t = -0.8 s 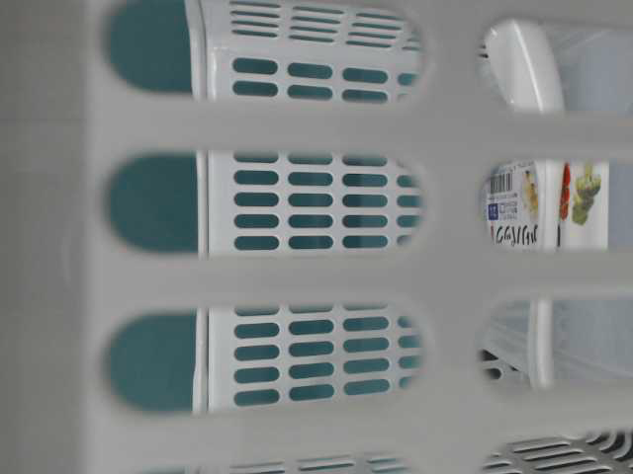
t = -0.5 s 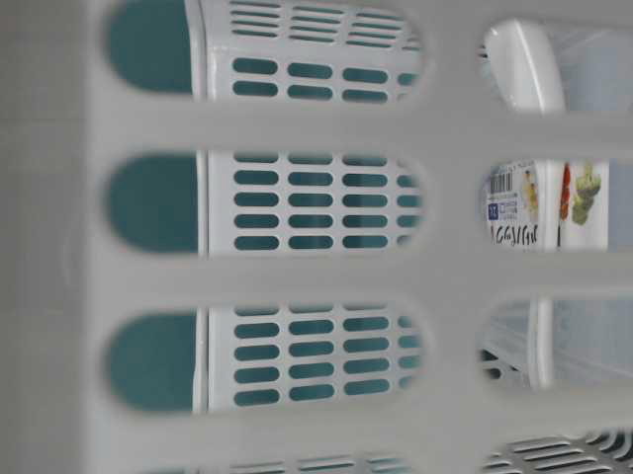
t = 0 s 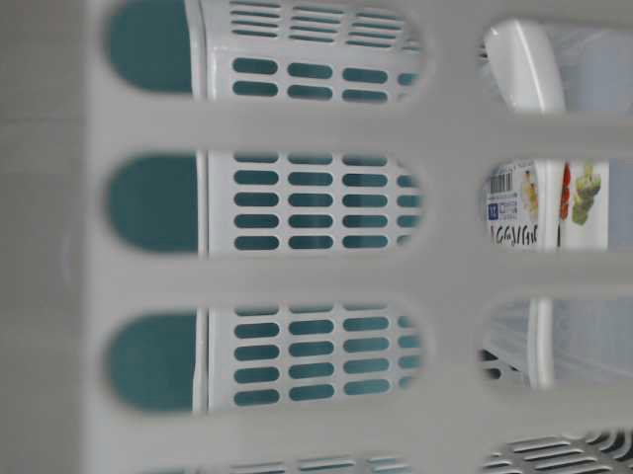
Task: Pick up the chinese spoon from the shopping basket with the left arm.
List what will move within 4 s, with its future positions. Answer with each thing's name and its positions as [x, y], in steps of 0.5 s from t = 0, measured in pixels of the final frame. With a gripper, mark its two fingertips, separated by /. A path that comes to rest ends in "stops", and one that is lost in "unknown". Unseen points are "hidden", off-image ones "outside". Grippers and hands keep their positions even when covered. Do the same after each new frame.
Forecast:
white chinese spoon: [534, 193] [534, 193] [534, 193] [536, 199] [327, 190] hidden hidden hidden hidden
black and white gripper: outside [203, 272]/[237, 294] [543, 194]/[522, 272] [568, 222]/[556, 267] [365, 217]/[356, 237] outside outside outside outside

